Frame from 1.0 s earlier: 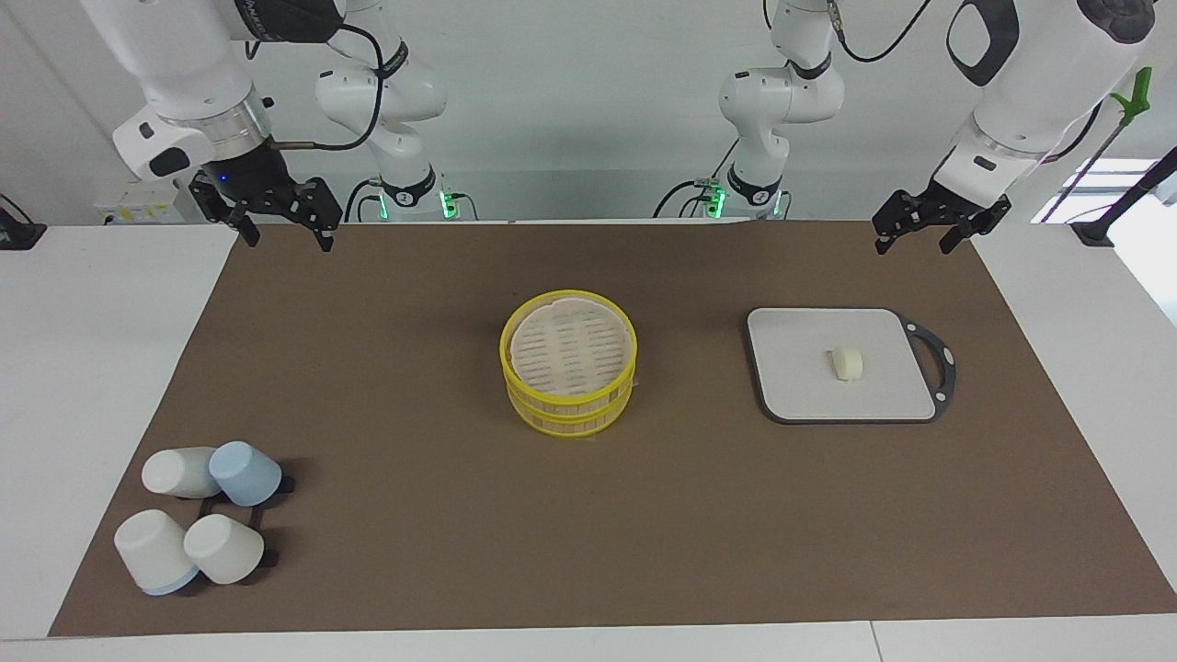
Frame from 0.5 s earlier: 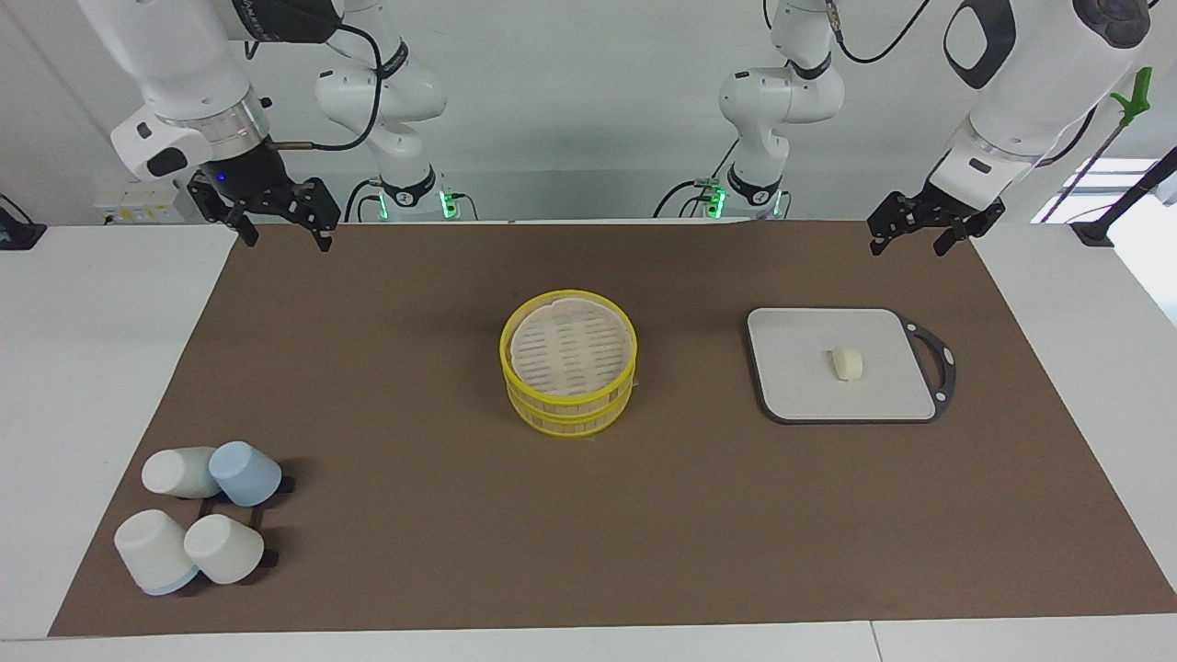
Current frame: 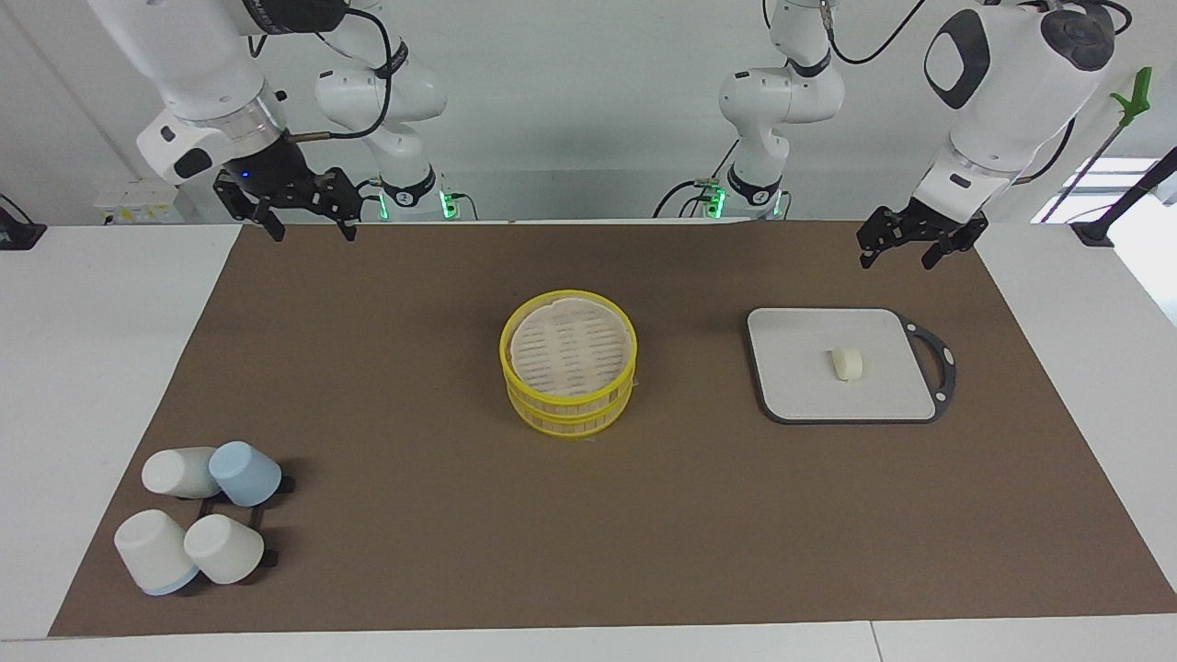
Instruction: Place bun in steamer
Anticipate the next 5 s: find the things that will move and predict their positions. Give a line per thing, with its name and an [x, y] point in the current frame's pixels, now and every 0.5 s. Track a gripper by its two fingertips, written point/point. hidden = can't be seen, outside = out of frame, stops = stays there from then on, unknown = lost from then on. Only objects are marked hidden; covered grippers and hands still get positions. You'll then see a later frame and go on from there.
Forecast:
yellow-rimmed steamer lid: [568, 351] [568, 351] [568, 351] [568, 351] [568, 351] [570, 349] [545, 334] [431, 324] [337, 345] [232, 364] [252, 368]
small white bun: [846, 364] [846, 364] [846, 364] [846, 364] [846, 364] [846, 364] [846, 364] [848, 360] [796, 357] [648, 353] [575, 360]
robot's left gripper: [869, 263]/[926, 263] [850, 291]/[904, 296] [835, 327]/[885, 333] [822, 353]/[870, 359] [820, 366]/[861, 372] [824, 366]/[859, 372] [825, 363]/[861, 370] [839, 359]/[851, 362] [750, 367]/[762, 365] [602, 352]/[618, 351] [562, 363]/[579, 363]
robot's right gripper: [282, 237]/[349, 237] [498, 304]/[559, 309] [596, 338]/[651, 342] [615, 346]/[667, 347] [617, 344]/[653, 345] [630, 348]/[635, 348] [616, 335]/[621, 336] [500, 321]/[506, 321] [361, 352]/[367, 353] [305, 352]/[312, 352] [332, 349]/[338, 349]

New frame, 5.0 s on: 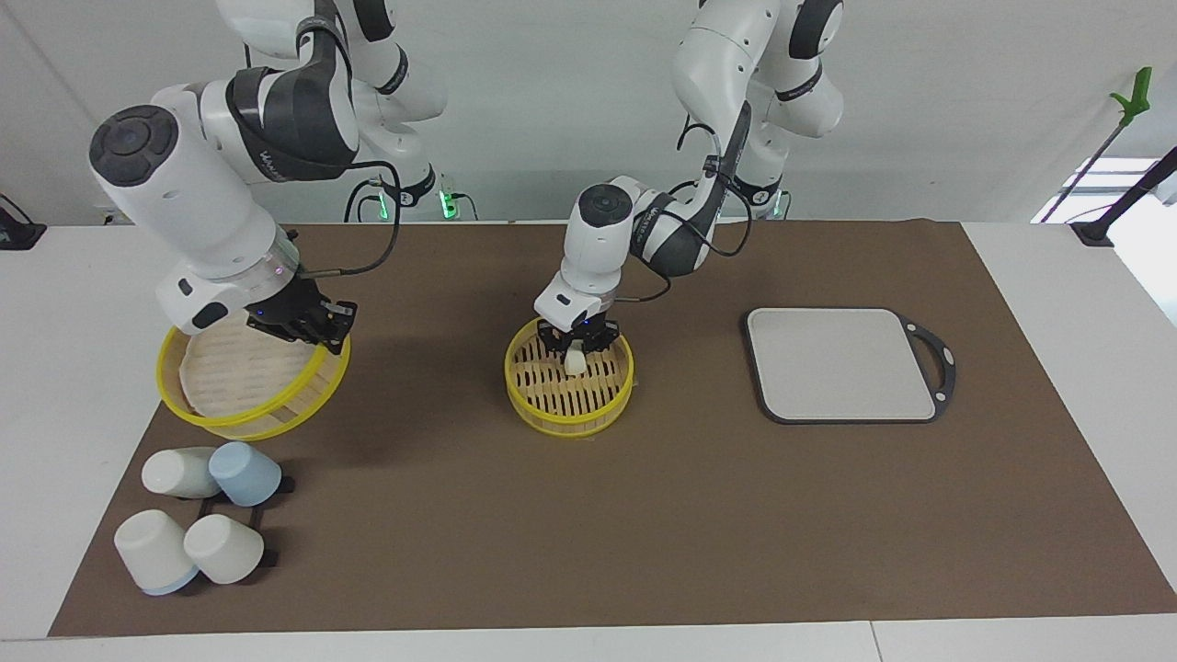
yellow-rimmed steamer lid: [252, 368] [327, 359] [364, 367] [476, 364] [548, 356] [565, 353] stops
robot's left gripper: [562, 363]/[579, 363] [549, 360]/[597, 359] [654, 334]/[704, 323] [803, 294]/[855, 288] [864, 273]/[916, 271] [862, 271]/[914, 269] [864, 265]/[918, 263] [864, 255]/[921, 253] [874, 242]/[932, 239] stops
robot's right gripper: [333, 349]/[339, 349] [404, 338]/[410, 337] [436, 346]/[442, 345] [581, 347]/[587, 347] [616, 350]/[621, 350] [629, 346]/[634, 345] [631, 351]/[635, 350] [621, 350]/[643, 348] [586, 338]/[643, 337] [363, 274]/[425, 287] [287, 221]/[350, 228]

